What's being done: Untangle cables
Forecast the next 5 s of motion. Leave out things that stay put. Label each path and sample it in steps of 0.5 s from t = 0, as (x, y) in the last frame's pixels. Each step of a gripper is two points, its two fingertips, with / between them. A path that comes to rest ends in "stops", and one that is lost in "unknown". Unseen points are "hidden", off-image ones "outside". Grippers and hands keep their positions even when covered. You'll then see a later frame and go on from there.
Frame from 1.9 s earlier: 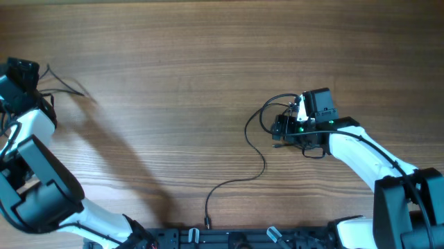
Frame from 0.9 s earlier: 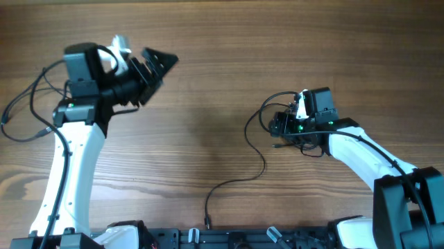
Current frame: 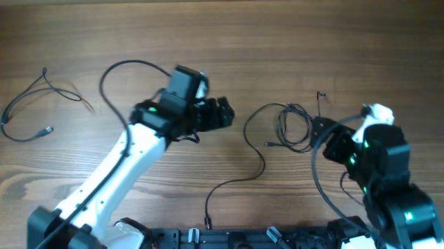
long thin black USB cable: (258, 147) (258, 147) (257, 146) (249, 134) (219, 99) (192, 96) (192, 97) (190, 100) (187, 103) (208, 118) (235, 135)
short thin black cable: (294, 129) (294, 129) (294, 129) (294, 129) (251, 116) (210, 114) (204, 114) (202, 115) (200, 117) (219, 121) (243, 126)
robot's left gripper: (206, 121)/(234, 115) (242, 156)/(271, 163) (248, 168)/(262, 173) (234, 150)/(234, 150) (195, 75)/(195, 75) (175, 63)/(175, 63) (188, 55)/(188, 55) (198, 53)/(198, 53) (178, 80)/(178, 80) (152, 92)/(155, 92) (175, 90)/(206, 86)
robot's right gripper: (318, 121)/(351, 134) (331, 129)/(360, 151) (333, 134)/(359, 160) (328, 139)/(354, 165) (291, 133)/(318, 148) (252, 129)/(273, 122) (201, 128)/(224, 115) (189, 103)/(213, 90) (197, 82)/(206, 78) (217, 91)/(217, 91) (235, 90)/(236, 89)

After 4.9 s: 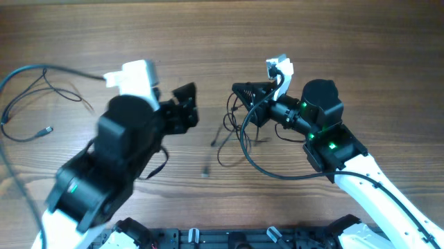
long thin black USB cable: (230, 133) (254, 142) (263, 149) (271, 155) (271, 155) (271, 155) (263, 145) (250, 129) (228, 122) (204, 118) (193, 114)
short thin black cable: (239, 124) (261, 130) (281, 139) (297, 147) (296, 150) (296, 151) (287, 147) (273, 140) (252, 135) (229, 132) (234, 119)
robot's left gripper: (160, 89)/(193, 85) (201, 98)/(232, 102) (214, 103)/(242, 104) (245, 110)/(265, 114) (276, 131)/(291, 139) (280, 146)/(299, 150) (281, 136)/(299, 139) (263, 99)/(263, 99) (228, 70)/(228, 70) (206, 84)/(206, 84) (175, 80)/(175, 80)
robot's right gripper: (234, 86)/(234, 86) (272, 82)/(272, 82) (329, 98)/(329, 98) (312, 108)/(312, 108) (310, 111)/(310, 111) (310, 111)/(310, 111) (309, 113)/(309, 113) (294, 115)/(320, 128) (262, 119)/(286, 127) (214, 134)/(235, 132) (209, 136)/(230, 128)

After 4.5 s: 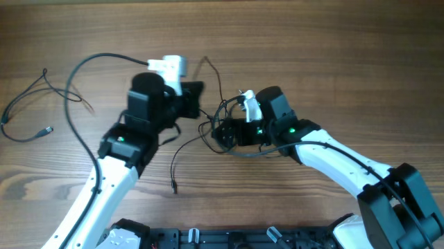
long thin black USB cable: (203, 118) (192, 114) (184, 104) (175, 96) (146, 107) (127, 115) (139, 124) (155, 132) (162, 136) (159, 134) (158, 131)
short thin black cable: (228, 131) (237, 119) (283, 118) (325, 122) (325, 126) (317, 128) (300, 134) (282, 140) (272, 144) stops
robot's left gripper: (201, 83)/(201, 83) (175, 80)/(175, 80) (157, 77)/(157, 77) (76, 67)/(76, 67) (57, 77)/(57, 77) (31, 103)/(31, 103) (124, 84)/(124, 84) (168, 114)/(185, 92) (199, 124)/(214, 116) (211, 135)/(217, 121) (222, 138)/(223, 125)
robot's right gripper: (212, 134)/(234, 132) (209, 135)/(229, 129) (254, 109)/(255, 109) (375, 122)/(375, 122) (396, 139)/(396, 140) (394, 131)/(395, 134) (349, 112)/(360, 130) (299, 117)/(317, 126) stops

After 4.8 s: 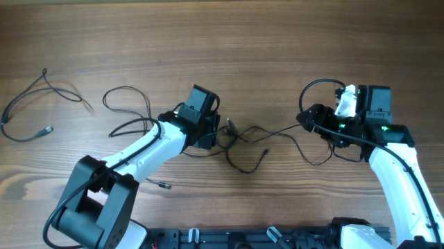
long thin black USB cable: (158, 133) (158, 129) (157, 125) (157, 123) (157, 124) (157, 125) (157, 126) (158, 125) (161, 123) stops
short thin black cable: (272, 144) (268, 138) (264, 132) (255, 129) (248, 128) (248, 128) (248, 127) (245, 128) (240, 128) (236, 128) (240, 122)
robot's left gripper: (214, 135)/(217, 123) (221, 133)/(221, 132) (220, 114)/(220, 114) (216, 111)/(216, 111) (218, 109)/(218, 109) (197, 131)/(206, 103) (198, 144)/(204, 125) (182, 147)/(185, 131) (184, 134)/(184, 133) (178, 102)/(178, 102) (178, 101)/(178, 101)
robot's right gripper: (298, 117)/(317, 127) (299, 118)/(317, 128) (282, 129)/(300, 134) (235, 133)/(251, 124) (225, 120)/(241, 114) (240, 126)/(256, 125) (246, 127)/(264, 128) (244, 128)/(262, 130) (240, 130)/(258, 132) (222, 133)/(244, 131) (198, 143)/(215, 134)

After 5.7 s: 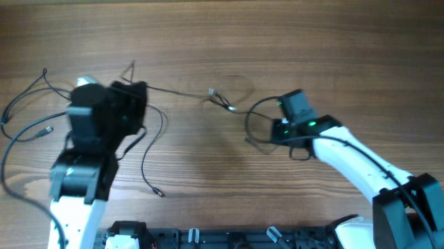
long thin black USB cable: (160, 118) (159, 118) (159, 118) (158, 118) (159, 118) (159, 118) (160, 118) (140, 109) (111, 123) (111, 76) (98, 57)
short thin black cable: (244, 114) (231, 124) (217, 134) (204, 144) (205, 145) (206, 146) (207, 147) (248, 105) (268, 102) stops
robot's left gripper: (144, 84)/(144, 84) (106, 81)/(106, 81) (135, 69)/(135, 69) (154, 70)/(154, 70) (163, 72)/(163, 72) (169, 74)/(169, 74) (148, 68)/(148, 68) (104, 66)/(104, 66) (80, 72)/(80, 72) (73, 11)/(73, 11) outside
robot's right gripper: (279, 133)/(279, 133) (314, 127)/(327, 136) (261, 108)/(279, 108) (224, 110)/(235, 111) (207, 129)/(226, 116) (205, 134)/(215, 121) (250, 134)/(250, 134) (329, 120)/(329, 120) (350, 120)/(367, 136) (327, 118)/(352, 136) (304, 114)/(331, 126)

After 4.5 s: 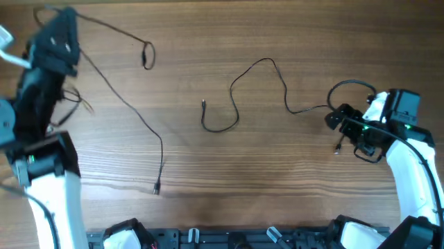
thick black cable: (39, 104) (39, 104) (39, 104) (39, 104) (39, 104) (39, 104) (39, 104) (41, 107) (43, 114) (42, 132) (41, 150)
long thin black USB cable: (111, 76) (98, 57) (84, 38) (73, 32) (69, 44) (71, 50) (71, 50) (70, 51) (68, 54) (67, 64) (66, 74)
robot's left gripper: (73, 11)/(73, 11) outside outside outside (38, 39)/(29, 3) (60, 19)/outside (66, 90)/(81, 57) (42, 114)/(55, 89) (54, 120)/(54, 120) outside (11, 158)/(11, 157)
robot's right gripper: (327, 118)/(352, 136) (304, 114)/(331, 126) (296, 110)/(323, 121) (296, 110)/(323, 121) (296, 110)/(323, 122) (296, 111)/(323, 122) (296, 116)/(323, 127) stops

